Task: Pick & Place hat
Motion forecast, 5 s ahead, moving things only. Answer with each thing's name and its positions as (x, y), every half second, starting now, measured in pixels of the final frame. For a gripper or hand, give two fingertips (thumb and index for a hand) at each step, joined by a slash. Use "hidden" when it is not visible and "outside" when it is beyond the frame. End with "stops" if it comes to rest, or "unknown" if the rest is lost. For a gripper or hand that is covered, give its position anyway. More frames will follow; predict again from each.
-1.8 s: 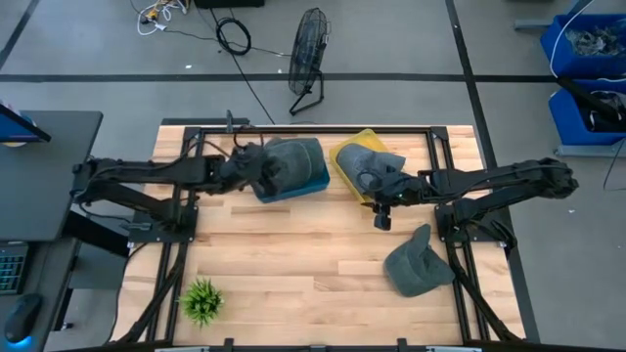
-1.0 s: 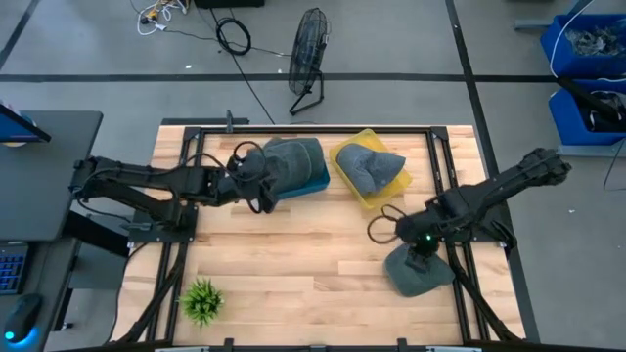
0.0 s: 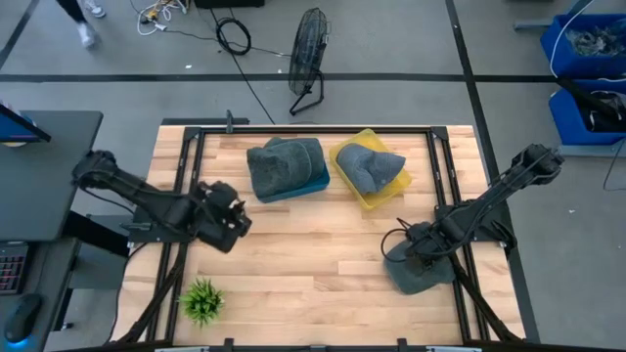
dark green cap: (418, 265) (402, 265) (368, 254) (368, 254) (366, 245) (355, 211) (331, 173) (307, 170) (287, 167) stops
robot's left gripper: (239, 196)/(245, 201) (227, 202)/(233, 207) (225, 201)/(232, 207) (228, 208)/(234, 213) (229, 209)/(235, 214) (229, 210)/(235, 216) (228, 223)/(233, 229) (228, 224)/(233, 230) (228, 224)/(233, 230) (227, 215)/(232, 221) (204, 162)/(209, 171)
robot's right gripper: (420, 265)/(426, 260) (407, 264)/(407, 264) (372, 221)/(372, 221) (372, 252)/(369, 244) (367, 260)/(364, 250) (362, 222)/(362, 222) (322, 161)/(322, 161) (287, 169)/(287, 169) (290, 173)/(287, 172) (311, 160)/(306, 152) (402, 145)/(403, 135)

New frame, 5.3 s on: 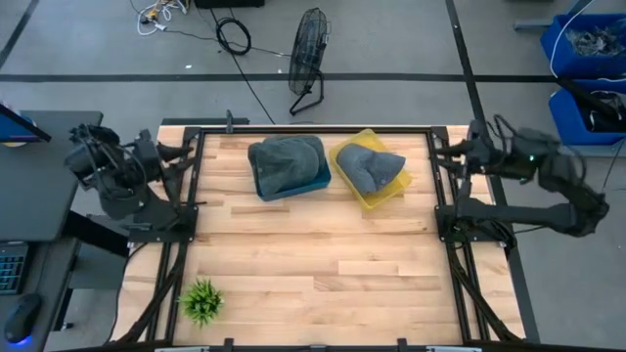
robot's left gripper: (195, 150)/(199, 158) (220, 196)/(222, 202) (230, 224)/(227, 233) (245, 200)/(246, 208) (235, 188)/(237, 196) (241, 194)/(242, 202) stops
robot's right gripper: (426, 157)/(427, 151) (406, 172)/(407, 167) (412, 167)/(414, 162) (402, 174)/(404, 170) (399, 176)/(401, 172) (395, 181)/(396, 176) (391, 185)/(392, 180) stops

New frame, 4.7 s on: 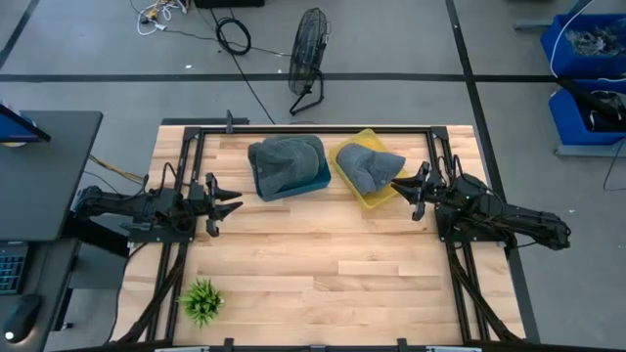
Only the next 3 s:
gloved human hand: outside outside outside outside (1, 309)/(17, 294) (3, 317)/(19, 300) (5, 325)/(22, 306)

